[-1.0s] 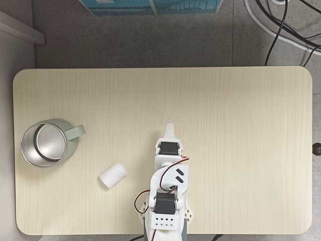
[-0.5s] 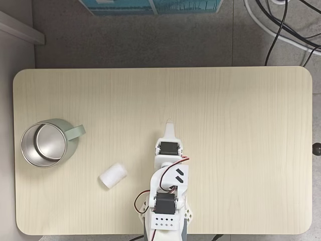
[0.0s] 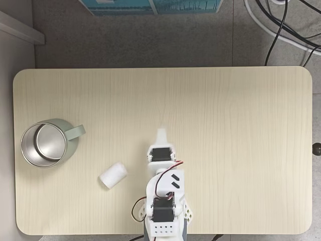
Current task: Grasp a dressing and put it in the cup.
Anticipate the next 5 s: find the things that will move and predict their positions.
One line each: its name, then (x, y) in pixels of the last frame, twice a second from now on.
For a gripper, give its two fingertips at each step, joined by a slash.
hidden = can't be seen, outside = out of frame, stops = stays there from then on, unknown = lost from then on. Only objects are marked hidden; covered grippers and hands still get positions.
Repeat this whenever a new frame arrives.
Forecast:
white gauze dressing roll: (113, 175) hidden hidden hidden hidden hidden (103, 178) (84, 167) (62, 155) (45, 147) (53, 144)
white robot gripper: (161, 129)/(162, 129) (136, 151)/(140, 150) (111, 174)/(118, 171) (106, 184)/(122, 177) (107, 183)/(121, 181) (110, 177)/(120, 183) (102, 177)/(114, 182) (78, 167)/(92, 169) (55, 155)/(69, 155) (37, 146)/(52, 145) (26, 148)/(54, 146)

